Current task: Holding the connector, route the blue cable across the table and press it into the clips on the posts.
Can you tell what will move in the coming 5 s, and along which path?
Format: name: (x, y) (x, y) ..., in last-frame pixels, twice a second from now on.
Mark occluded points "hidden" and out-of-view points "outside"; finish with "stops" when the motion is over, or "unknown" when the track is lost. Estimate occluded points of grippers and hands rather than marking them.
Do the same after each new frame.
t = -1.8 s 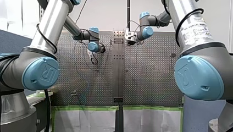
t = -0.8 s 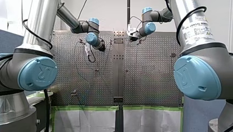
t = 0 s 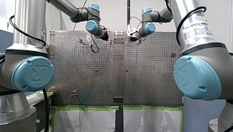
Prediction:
blue cable with connector: (92, 74) (92, 74) (92, 74) (92, 74) (92, 74) (92, 74) (92, 74) (94, 73) (95, 72) (96, 71) (96, 71)
robot's left gripper: (108, 37) (115, 34) (119, 36) (120, 40) (120, 43) (120, 43) (120, 46) (118, 52) (120, 59) (123, 67) (124, 70)
robot's right gripper: (130, 40) (130, 40) (130, 40) (130, 40) (130, 40) (130, 40) (130, 43) (132, 50) (135, 57) (137, 65) (138, 74)

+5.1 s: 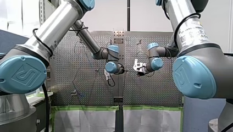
robot's left gripper: (124, 70) (122, 72) (122, 71) (120, 70) (120, 67) (118, 69) (123, 66) (127, 64) (136, 64) (138, 69) (139, 73)
robot's right gripper: (138, 74) (140, 70) (143, 71) (145, 72) (145, 70) (146, 70) (148, 70) (149, 66) stops

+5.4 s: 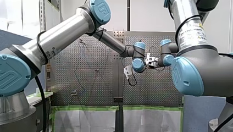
blue cable with connector: (99, 67) (99, 67) (99, 67) (99, 67) (99, 67) (99, 67) (100, 66) (101, 65) (102, 63) stops
robot's left gripper: (141, 69) (138, 72) (140, 68) (139, 74) (141, 70) (139, 70) (138, 69) (137, 62) (137, 58) (140, 55) (138, 47)
robot's right gripper: (149, 66) (151, 66) (151, 66) (150, 66) (150, 66) (150, 65) (151, 61) (150, 55) (150, 46) (150, 42) (150, 40)

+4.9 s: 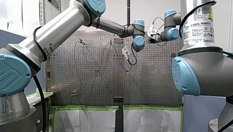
robot's left gripper: (137, 48) (138, 45) (136, 43) (137, 46) (137, 47) (136, 48) (140, 46) (138, 39) (135, 33) (130, 27) (125, 20)
robot's right gripper: (150, 41) (150, 40) (153, 41) (155, 41) (156, 41) (155, 41) (154, 42) (153, 42) (152, 42) (151, 42) (149, 42)

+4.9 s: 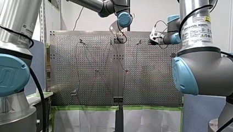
robot's left gripper: (126, 22) (121, 14) (118, 11) (120, 17) (117, 29) (110, 45) (104, 55) (100, 66) stops

